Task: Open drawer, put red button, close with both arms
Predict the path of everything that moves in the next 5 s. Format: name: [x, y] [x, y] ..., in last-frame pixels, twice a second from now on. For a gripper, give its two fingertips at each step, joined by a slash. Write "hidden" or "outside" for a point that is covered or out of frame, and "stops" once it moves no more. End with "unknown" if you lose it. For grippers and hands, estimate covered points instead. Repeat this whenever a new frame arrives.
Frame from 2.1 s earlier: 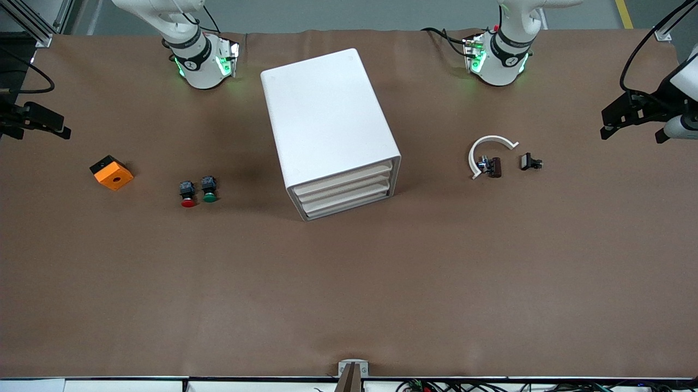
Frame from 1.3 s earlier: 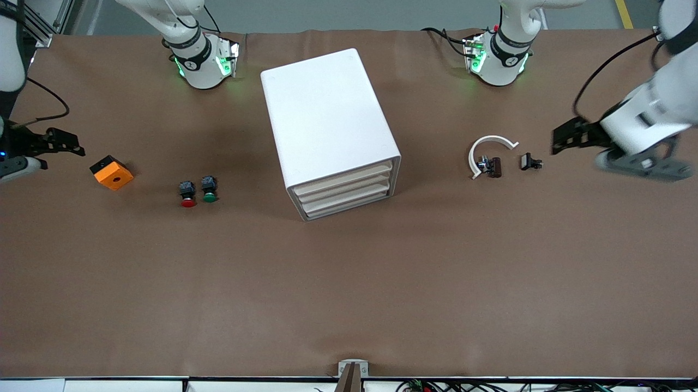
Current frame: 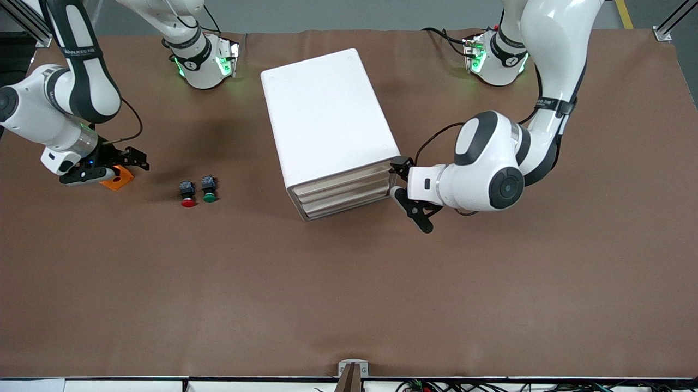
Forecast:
red push button: [188, 194] [188, 194] [188, 194] [188, 194] [188, 194] [188, 194] [183, 190] [174, 183] [166, 177] [165, 172] [160, 167]
white drawer: [330, 132] [330, 132] [332, 137] [336, 152] stops
robot's left gripper: [391, 170]/[411, 194] [383, 171]/[399, 195] [381, 172]/[393, 198] [398, 195]/[410, 221] [396, 197]/[409, 223] [379, 192]/[392, 218] [367, 185]/[380, 211] [372, 189]/[386, 214] [371, 188]/[386, 208] [383, 207]/[399, 230] [372, 201]/[388, 227]
robot's right gripper: [119, 173]/[146, 168] [154, 181]/[181, 178] [161, 186]/[188, 184] [166, 186]/[192, 184] [173, 185]/[199, 184] [178, 187]/[197, 186] [186, 186]/[197, 187] [179, 178]/[191, 180] [167, 162]/[179, 167] [173, 152]/[185, 161] [162, 144]/[174, 155]

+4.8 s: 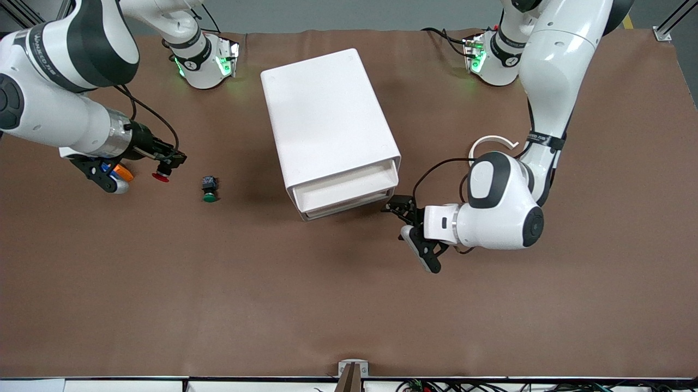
red push button: [165, 169] [153, 165] [146, 160] [132, 163] [125, 164] [138, 163] [150, 163] [170, 165] [196, 169] [201, 174] [199, 175]
white drawer: [336, 152] [336, 152] [336, 152] [336, 152] [335, 150] [333, 143] [331, 135] stops
robot's left gripper: [382, 209]/[399, 234] [363, 195]/[378, 221] [359, 192]/[375, 218] [370, 201]/[386, 226] [363, 197]/[379, 222] [350, 187]/[367, 212] [349, 186]/[366, 212] [354, 188]/[371, 211] [356, 183]/[372, 206] [360, 185]/[376, 205] [359, 178]/[374, 195]
robot's right gripper: [171, 150]/[183, 159] [156, 142]/[169, 152] [157, 140]/[168, 152] [152, 144]/[162, 158] [144, 147]/[151, 162] [149, 147]/[156, 163] [171, 149]/[175, 165] [203, 150]/[205, 167] [220, 156]/[221, 173] [225, 161]/[226, 179] [222, 162]/[224, 179]

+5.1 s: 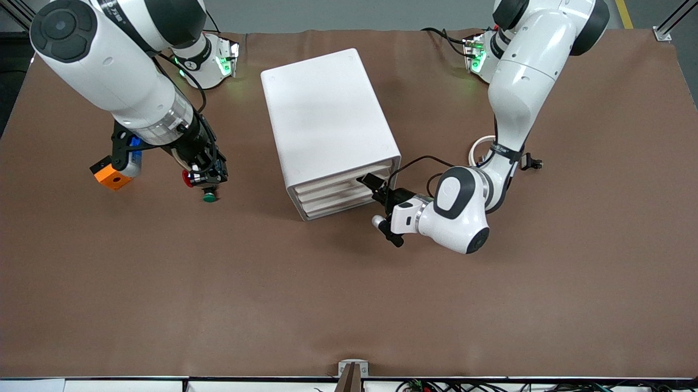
red push button: [199, 175] [196, 175] [196, 175] [195, 175] [196, 175] [199, 175] [211, 183] [246, 191] [282, 200] [313, 207] [332, 211]
white drawer: [330, 132] [330, 132] [330, 132] [330, 132] [332, 136] [339, 164] [347, 189] [349, 199] [352, 208] [353, 215] [353, 215]
robot's left gripper: [358, 177]/[373, 192] [361, 174]/[374, 189] [361, 176]/[370, 186] [362, 177]/[365, 180] [365, 179]/[367, 182] [373, 196]/[375, 199] [383, 219]/[386, 222] [392, 236]/[395, 239] [401, 248]/[408, 255] [411, 251]/[427, 267] [446, 254]/[470, 275]
robot's right gripper: [221, 162]/[223, 180] [220, 163]/[221, 180] [221, 163]/[222, 180] [219, 162]/[220, 179] [220, 162]/[221, 179] [221, 161]/[222, 178] [233, 168]/[235, 185] [275, 187]/[277, 203] [305, 197]/[306, 214] [331, 196]/[333, 211] [349, 204]/[351, 219]

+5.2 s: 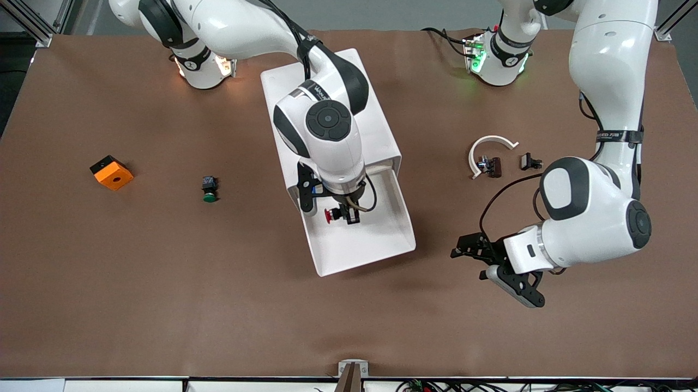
red push button: [339, 213] [347, 214] [351, 217] stops
robot's left gripper: [452, 255]/[479, 274] [453, 258]/[488, 270] [446, 256]/[482, 267] [445, 256]/[481, 266] [444, 257]/[481, 265] [438, 277]/[474, 274] [414, 290]/[445, 283] [398, 282]/[427, 275] [397, 277]/[404, 274] [393, 268]/[393, 268] [383, 253]/[383, 253]
robot's right gripper: [352, 205]/[355, 219] [359, 205]/[362, 219] [361, 208]/[364, 222] [362, 209]/[365, 228] [358, 205]/[362, 237] [317, 201]/[325, 237] [272, 187]/[294, 218] [211, 180]/[247, 199] [135, 169]/[180, 180] [92, 180]/[142, 181] [80, 164]/[129, 162]

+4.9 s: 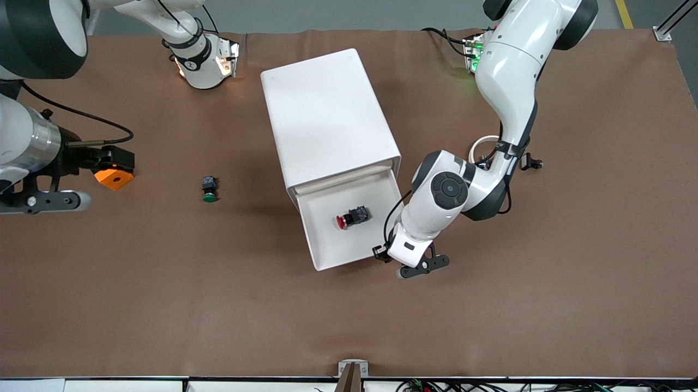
white drawer: [351, 209] [345, 186] [339, 164] [333, 144] [331, 133] stops
robot's left gripper: [386, 257]/[386, 257] [368, 238]/[368, 238] [355, 223]/[355, 223] [348, 205]/[348, 205] [347, 195]/[347, 195] [346, 193]/[346, 193] [352, 205]/[372, 201] [399, 218]/[432, 215] [510, 207]/[547, 207] [586, 181]/[628, 180] [610, 156]/[657, 153]
robot's right gripper: [80, 169]/[130, 167] [74, 163]/[123, 161] [32, 131]/[83, 132] [33, 128]/[84, 128] [36, 110]/[85, 112] [28, 103]/[76, 108] [20, 101]/[67, 107] [25, 100]/[72, 105] stops

